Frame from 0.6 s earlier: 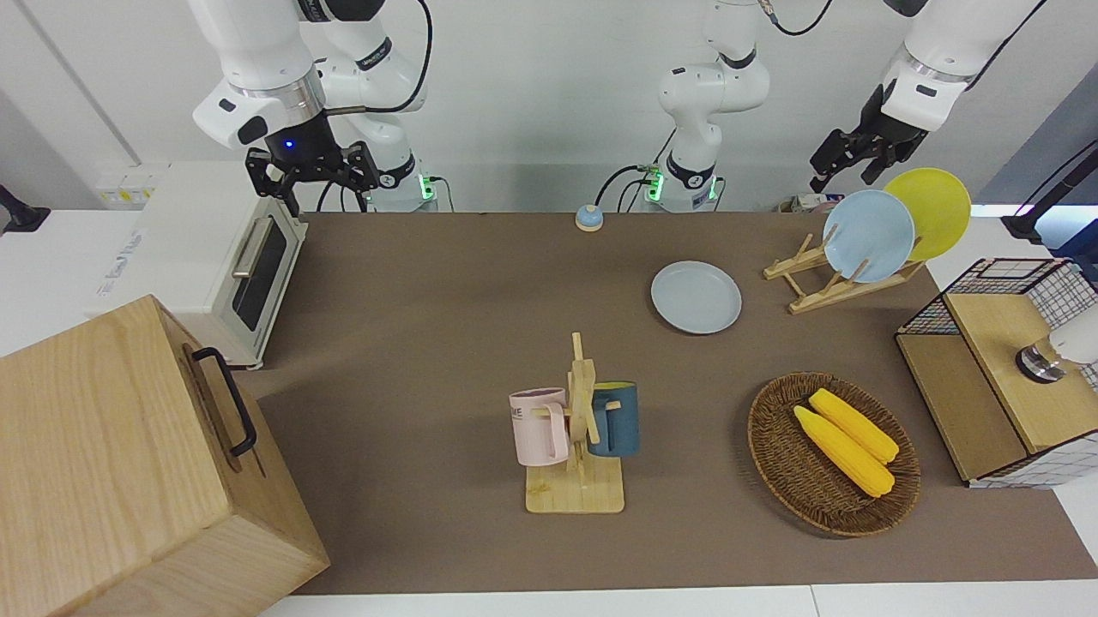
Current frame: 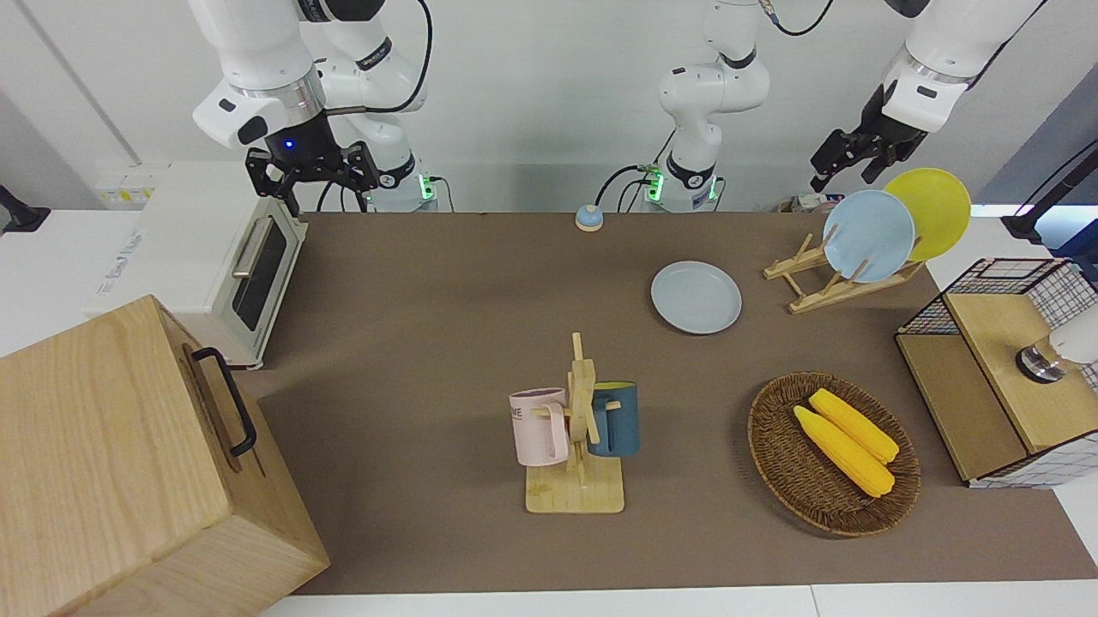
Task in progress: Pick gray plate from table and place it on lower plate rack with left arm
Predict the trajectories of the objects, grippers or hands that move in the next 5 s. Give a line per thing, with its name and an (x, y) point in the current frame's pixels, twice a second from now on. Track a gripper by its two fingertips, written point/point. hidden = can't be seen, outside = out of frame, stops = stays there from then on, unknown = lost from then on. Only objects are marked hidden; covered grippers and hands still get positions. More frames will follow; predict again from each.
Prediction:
right gripper: (815, 189)/(866, 182) (792, 221)/(826, 221) (769, 254)/(785, 260) (747, 277)/(752, 287) (730, 279)/(735, 288) (717, 282)/(722, 290) (705, 287)/(710, 294) (709, 287)/(714, 294) (715, 287)/(721, 292) (723, 287)/(728, 292) (740, 285)/(744, 290)

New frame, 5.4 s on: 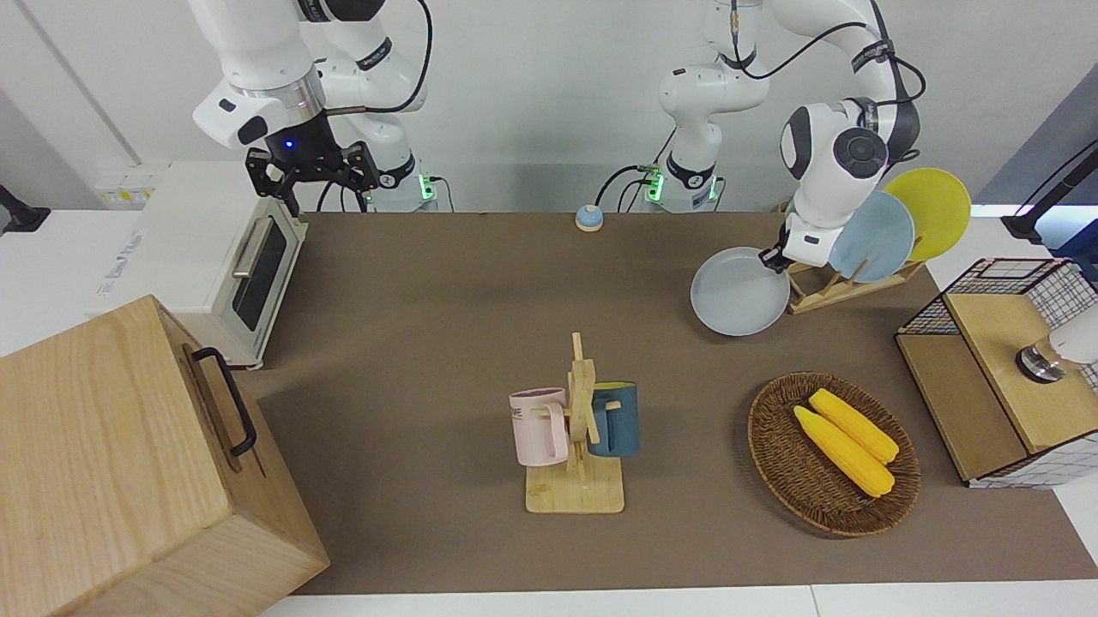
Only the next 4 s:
gray plate: (739, 291) (776, 265) (806, 247) (829, 240) (829, 244) (824, 252) (818, 261) stops
right gripper: (765, 264)/(770, 269) (796, 237)/(801, 242) (822, 218)/(827, 223) (841, 210)/(846, 215) (839, 215)/(845, 218) (834, 223)/(839, 226) (826, 230)/(833, 234) (821, 226)/(829, 229) (813, 225)/(822, 233)

